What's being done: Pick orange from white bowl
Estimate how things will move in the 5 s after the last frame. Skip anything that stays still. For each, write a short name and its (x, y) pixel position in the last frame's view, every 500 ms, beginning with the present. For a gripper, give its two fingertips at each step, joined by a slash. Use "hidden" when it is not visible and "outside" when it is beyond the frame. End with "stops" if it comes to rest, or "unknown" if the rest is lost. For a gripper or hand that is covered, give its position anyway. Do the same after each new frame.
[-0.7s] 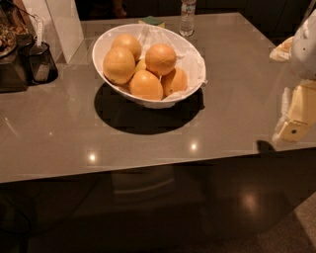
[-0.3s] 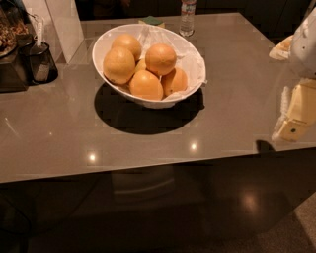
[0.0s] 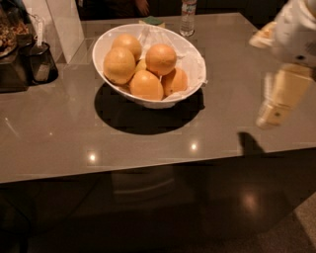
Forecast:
orange: (160, 59) (160, 59) (160, 59) (160, 59) (160, 59) (160, 59) (160, 59) (160, 59) (159, 58) (158, 57) (155, 53)
robot gripper: (250, 43)/(260, 126) (208, 30)/(226, 100) (184, 24)/(207, 87) (169, 22)/(195, 82) (155, 20)/(183, 76) (149, 29)/(176, 81) (144, 37)/(168, 83) (142, 43)/(161, 81) (143, 50)/(158, 79) (142, 48)/(156, 77) (139, 44)/(152, 70)

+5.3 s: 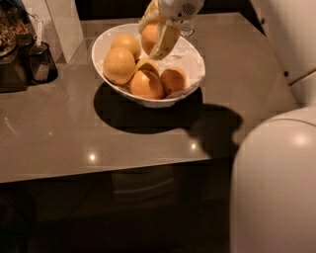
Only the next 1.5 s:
orange: (157, 39) (160, 32) (164, 31) (168, 33)
robot gripper: (140, 31)/(154, 58) (142, 21)/(155, 54) (146, 14)/(154, 57) (148, 11)/(154, 62)

